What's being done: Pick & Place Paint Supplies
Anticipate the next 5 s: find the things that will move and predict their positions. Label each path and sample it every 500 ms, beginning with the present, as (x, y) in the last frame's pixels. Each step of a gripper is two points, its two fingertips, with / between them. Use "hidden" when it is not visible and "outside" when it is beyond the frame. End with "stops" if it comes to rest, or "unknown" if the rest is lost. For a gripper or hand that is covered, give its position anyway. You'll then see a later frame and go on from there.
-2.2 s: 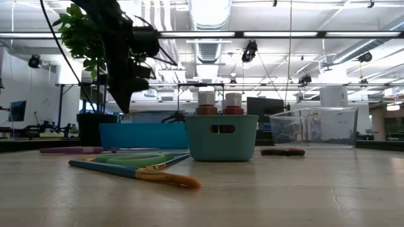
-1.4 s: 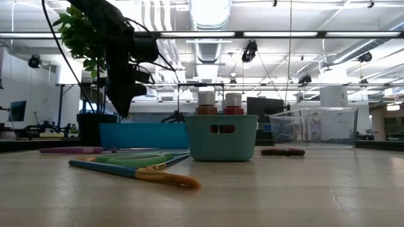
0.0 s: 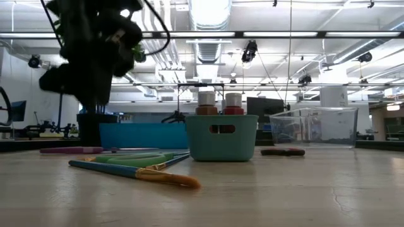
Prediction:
thin blue paintbrush: (122, 157) (122, 157) (122, 157) (122, 157) (122, 157) (122, 157) (122, 157) (125, 145) (131, 130) (139, 122) (147, 114)
robot's left gripper: (92, 114)/(103, 105) (76, 144)/(88, 135) (87, 151)/(92, 148) (75, 154)/(79, 152) (79, 155)/(83, 152) (79, 155)/(83, 153) (73, 171)/(77, 169) (77, 165)/(78, 165) (101, 117)/(101, 117) (126, 107)/(126, 107) (125, 114)/(125, 114)

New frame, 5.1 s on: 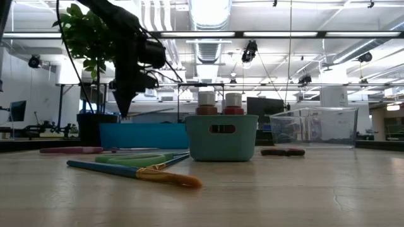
robot's left gripper: (124, 116)/(124, 116) (123, 115)/(124, 116) (127, 93)/(129, 91) (100, 47)/(87, 33) (75, 9)/outside (102, 21)/(88, 6) (53, 19)/(25, 3) (22, 6)/outside (22, 6)/outside (22, 10)/outside (21, 14)/outside
robot's right gripper: outside outside outside outside outside outside outside outside (188, 107)/(212, 120) (157, 137)/(189, 140) (159, 177)/(191, 171)

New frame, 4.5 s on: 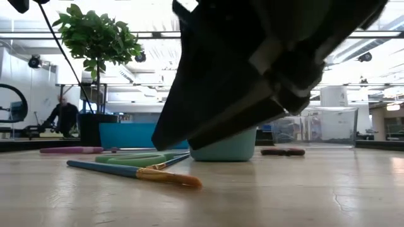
large blue paintbrush: (134, 173) (134, 173) (136, 172) (133, 158) hidden hidden hidden hidden hidden hidden hidden
robot's left gripper: (22, 10)/outside (21, 14)/outside (15, 13)/outside (13, 12)/outside outside outside outside outside outside outside outside
robot's right gripper: (157, 137)/(189, 140) (159, 177)/(191, 171) (175, 185)/(196, 180) (181, 189)/(182, 188) outside outside outside outside outside outside outside

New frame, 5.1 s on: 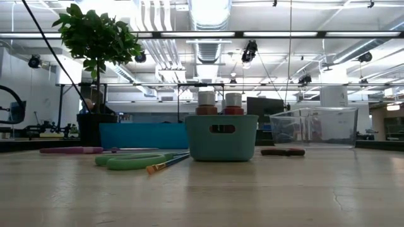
large blue paintbrush: hidden hidden hidden hidden hidden hidden (157, 56) (153, 81) hidden hidden hidden
robot's left gripper: outside outside outside outside outside outside (169, 20)/(170, 20) (161, 80)/(162, 80) (150, 106)/(151, 106) stops

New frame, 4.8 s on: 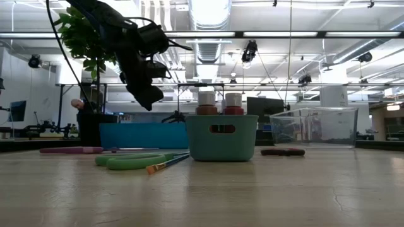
robot's left gripper: (149, 106)/(151, 109) (150, 92)/(154, 96) (152, 80)/(151, 76) (137, 84)/(132, 78) (123, 81)/(113, 71) (88, 49)/(67, 30) (38, 3)/outside outside (160, 78)/(174, 61) (141, 133)/(156, 130) (143, 158)/(160, 155)

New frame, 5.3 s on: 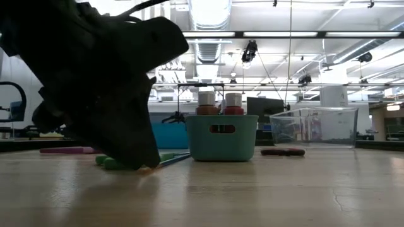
flat-tipped blue paintbrush: (165, 164) (165, 164) (169, 164) (149, 165) (125, 135) hidden hidden hidden hidden hidden hidden
green basket with paint bottles: (222, 135) (222, 135) (247, 134) (257, 134) stops
robot's left gripper: (142, 166)/(158, 165) (137, 180)/(150, 180) (136, 183)/(136, 183) (113, 170)/(113, 170) (67, 137)/(67, 137) (101, 29)/(101, 29) outside outside outside stops

